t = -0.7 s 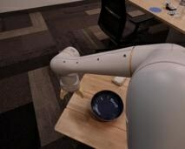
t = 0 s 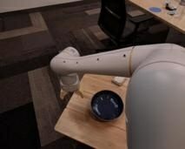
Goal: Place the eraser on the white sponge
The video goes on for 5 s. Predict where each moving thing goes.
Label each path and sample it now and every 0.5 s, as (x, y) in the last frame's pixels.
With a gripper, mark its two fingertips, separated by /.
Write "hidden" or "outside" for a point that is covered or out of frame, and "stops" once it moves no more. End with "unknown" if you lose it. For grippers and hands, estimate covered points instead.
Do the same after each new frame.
robot's right gripper: (64, 98)/(82, 96) (64, 98)/(82, 96) (64, 98)/(82, 96) (64, 98)/(82, 96) (64, 98)/(82, 96) (65, 97)/(83, 95) (81, 86)/(98, 83) (106, 80)/(123, 75) (106, 80)/(122, 75) (130, 84)/(146, 81) (148, 86)/(164, 82)

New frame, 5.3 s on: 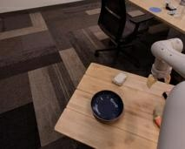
black eraser with pink and white label: (172, 99) (172, 99) (172, 99) (172, 99) (172, 99) (166, 97) (156, 92) (142, 85) (132, 80) (124, 79) (118, 77)
robot's right gripper: (149, 86)/(166, 82) (158, 89)/(176, 84) (162, 92)/(180, 90) (164, 96)/(181, 94) (162, 99)/(178, 98) (167, 100)/(172, 99) (155, 92)/(159, 90) (139, 83)/(142, 80) (121, 79)/(124, 75) (117, 79)/(119, 76) (118, 77)/(119, 74)

